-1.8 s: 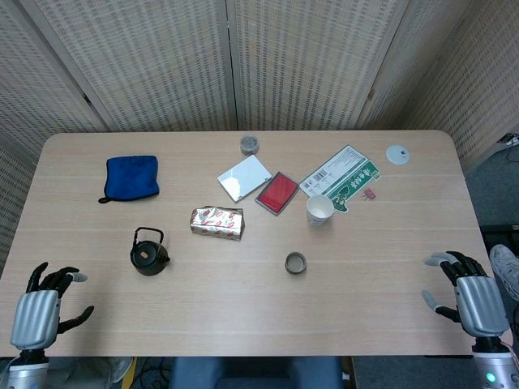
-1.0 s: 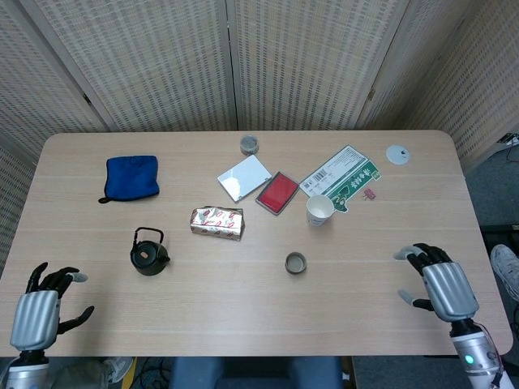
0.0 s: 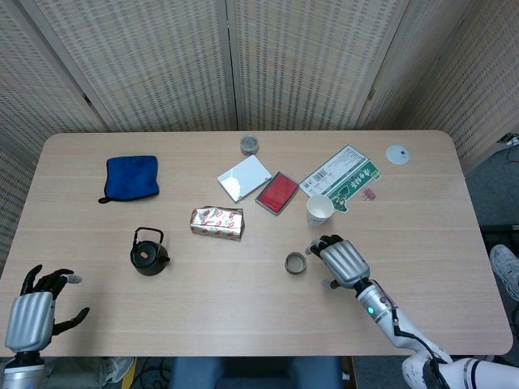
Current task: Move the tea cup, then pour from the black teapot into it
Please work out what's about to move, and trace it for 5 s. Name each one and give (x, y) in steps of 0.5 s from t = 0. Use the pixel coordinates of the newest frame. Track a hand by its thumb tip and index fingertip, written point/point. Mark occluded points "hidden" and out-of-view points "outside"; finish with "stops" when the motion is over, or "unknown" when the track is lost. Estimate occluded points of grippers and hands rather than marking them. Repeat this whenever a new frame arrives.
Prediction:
small dark tea cup: (295, 263) (295, 263) (295, 263) (289, 260) (262, 257) (235, 258) (222, 259) stops
left robot hand: (88, 309)/(81, 280) (85, 308)/(78, 280) (83, 308)/(76, 280) (81, 308)/(74, 280) (81, 308)/(73, 280) (80, 308)/(71, 280) (78, 310)/(69, 282) (79, 310)/(70, 282) (83, 307)/(75, 278) (89, 302)/(82, 274) (99, 294)/(94, 265)
right robot hand: (323, 282)/(307, 252) (312, 279)/(295, 249) (303, 276)/(287, 248) (295, 273)/(279, 247) (268, 269)/(252, 245) (241, 270)/(225, 246) (228, 271)/(211, 247) (228, 270)/(209, 246) (245, 262)/(226, 236) (280, 255)/(262, 225) (346, 256)/(333, 222)

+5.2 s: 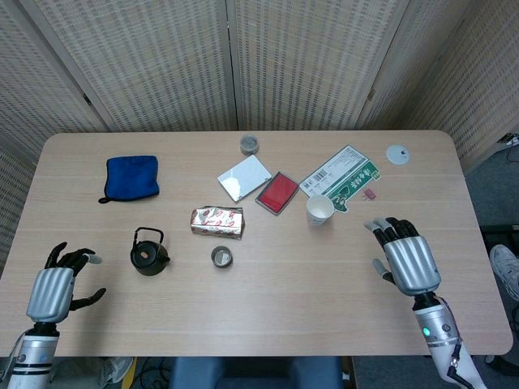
black teapot: (149, 254) (149, 254) (149, 254) (149, 254) (149, 254) (149, 256) (157, 258) (151, 265) stops
left robot hand: (105, 289)/(101, 261) (140, 271)/(146, 235) (165, 237)/(161, 221) (166, 233)/(154, 223) (168, 237)/(152, 229) (162, 249)/(148, 237) (158, 262)/(145, 246) (155, 270)/(144, 252) (150, 274)/(143, 253) (149, 288)/(149, 248) (148, 294)/(151, 249)
right robot hand: (375, 260)/(365, 224) (418, 267)/(415, 229) (422, 268)/(421, 229) (425, 269)/(424, 231) (427, 270)/(427, 232) (423, 271)/(423, 233) (420, 271)/(419, 233) (421, 272)/(421, 233) (424, 272)/(423, 234) (425, 272)/(424, 234) (427, 273)/(427, 235)

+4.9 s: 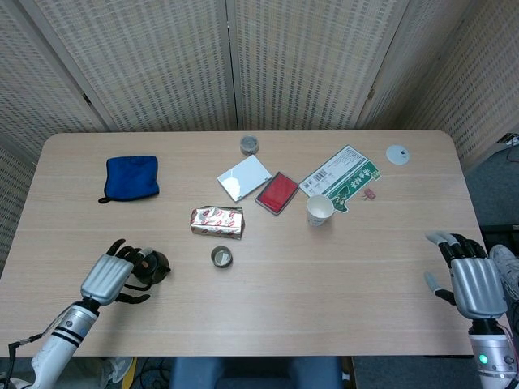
black teapot: (148, 269) (150, 263) (152, 254) (156, 248) (156, 248) (156, 248) (156, 248) (156, 249) (157, 252) stops
left robot hand: (149, 296)/(152, 250) (143, 286)/(149, 242) (139, 274)/(148, 230) (142, 270)/(151, 226) (135, 288)/(146, 255) (140, 289)/(149, 259) (144, 290)/(153, 261) (145, 292)/(154, 262) (145, 295)/(152, 266) (146, 297)/(150, 272) (152, 296)/(147, 280)
right robot hand: (427, 273)/(427, 235) (430, 274)/(430, 236) (434, 274)/(435, 236) (434, 274)/(435, 235) (440, 266)/(443, 227) (447, 264)/(451, 225) (451, 265)/(456, 225) (453, 266)/(458, 226) (453, 266)/(458, 226) (454, 266)/(460, 226) (457, 266)/(464, 226)

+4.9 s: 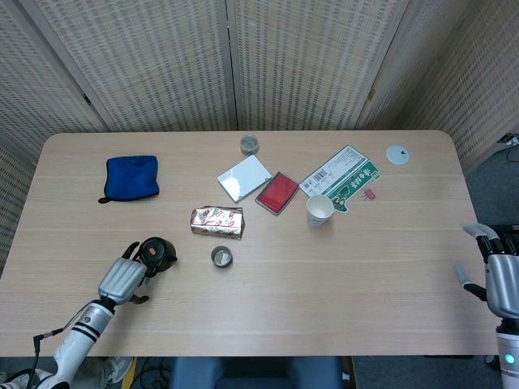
black teapot: (157, 255) (155, 257) (153, 258) (146, 262) (141, 260) (148, 254) (165, 251) (178, 248) (185, 244) (192, 241) (196, 240)
left robot hand: (148, 297)/(148, 281) (166, 289)/(144, 277) (170, 274)/(144, 268) (165, 259)/(143, 263) (158, 249)/(138, 258) (163, 245)/(142, 251) (179, 243)/(159, 249) (191, 241)/(175, 248) (199, 242)/(186, 247) (207, 244)/(194, 246) (212, 248)/(199, 246)
right robot hand: (457, 266)/(463, 226) (460, 264)/(467, 225) (462, 264)/(470, 225) (464, 265)/(472, 225) (465, 265)/(474, 225) (468, 264)/(478, 223) (472, 264)/(483, 224) (475, 266)/(486, 225) (476, 267)/(488, 225) (477, 267)/(489, 225) (481, 267)/(493, 226)

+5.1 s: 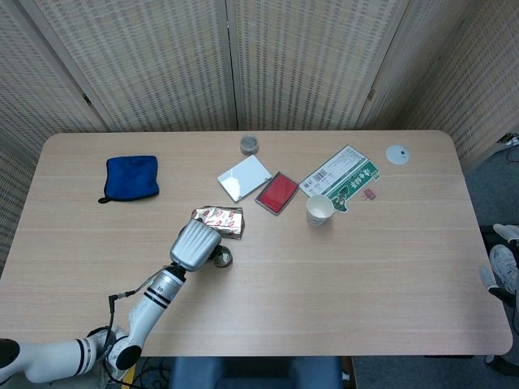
black teapot: (197, 240) (197, 239) (196, 238) (194, 236) (193, 235) (193, 235) (194, 236) (196, 240) (193, 241) (173, 243) (158, 246)
left robot hand: (212, 249)/(200, 246) (212, 248)/(199, 244) (212, 247)/(197, 242) (210, 246)/(195, 241) (209, 245)/(195, 240) (209, 245)/(195, 240) (210, 245)/(195, 241) (211, 247)/(198, 244) (205, 237)/(188, 243) (187, 229)/(167, 239) (177, 235)/(155, 242)

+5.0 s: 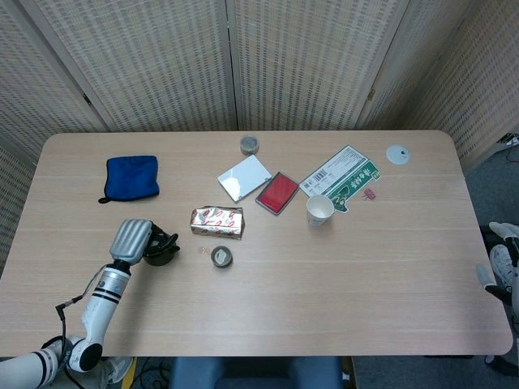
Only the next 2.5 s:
left robot hand: (177, 235)/(155, 242) (174, 240)/(152, 247) (173, 245)/(153, 245) (172, 247)/(161, 243) (149, 252)/(145, 225) (115, 268)/(110, 237)
right robot hand: (478, 265)/(490, 224) (476, 263)/(488, 223) (476, 264)/(488, 224) (478, 265)/(490, 224) (470, 267)/(478, 227) (452, 272)/(455, 232)

